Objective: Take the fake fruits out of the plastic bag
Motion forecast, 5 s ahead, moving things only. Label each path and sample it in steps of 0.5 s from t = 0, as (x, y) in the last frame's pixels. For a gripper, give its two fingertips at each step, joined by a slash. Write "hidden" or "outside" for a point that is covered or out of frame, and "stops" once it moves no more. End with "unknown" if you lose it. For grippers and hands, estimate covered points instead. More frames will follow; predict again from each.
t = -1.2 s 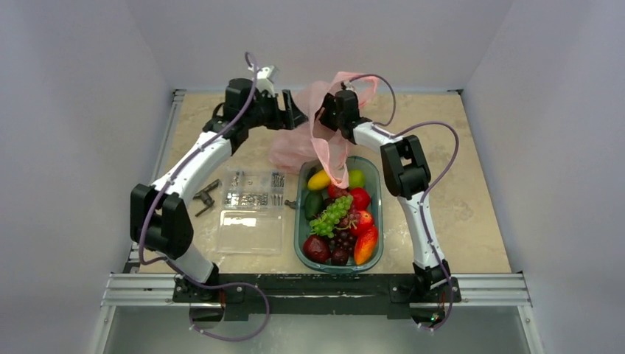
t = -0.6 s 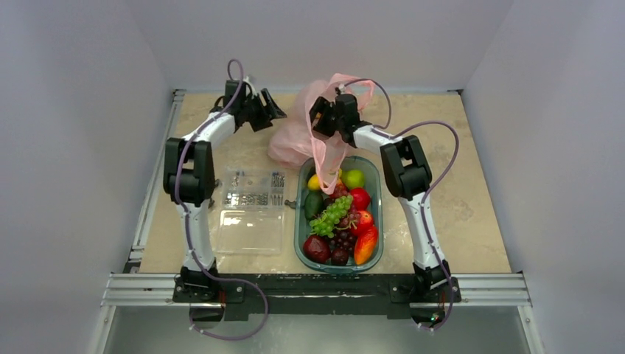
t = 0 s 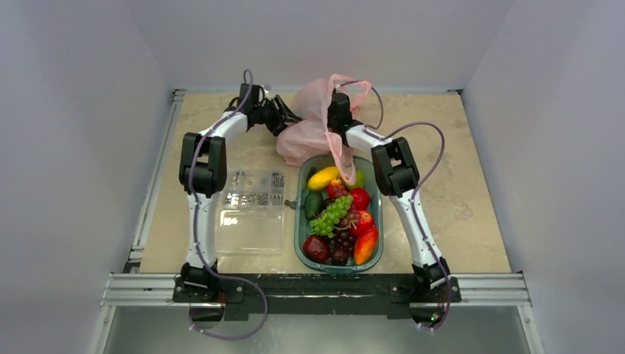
pink plastic bag: (316, 123) (317, 122) (315, 118) (315, 118) (317, 117) (318, 117) (322, 110) (326, 101) stops
yellow fake banana: hidden hidden hidden (338, 90) (357, 71) (318, 108) (333, 136) (353, 141) (326, 176) (321, 188) (322, 192)
robot's left gripper: (295, 129)/(302, 121) (287, 133)/(300, 123) (283, 141)/(298, 134) (277, 132)/(293, 125) (274, 115)/(291, 109) (254, 119)/(274, 116) (255, 132)/(276, 131) (263, 135)/(283, 135) (266, 136)/(286, 137) (262, 135)/(284, 136) (260, 132)/(283, 134)
robot's right gripper: (291, 115)/(302, 124) (294, 121)/(296, 122) (309, 91)/(313, 92) (329, 101)/(334, 102) (352, 66)/(357, 67) (303, 114)/(307, 113) (330, 134)/(335, 133) (353, 120)/(359, 120) (318, 177)/(322, 179) (313, 180)/(324, 185) (320, 171)/(344, 176)

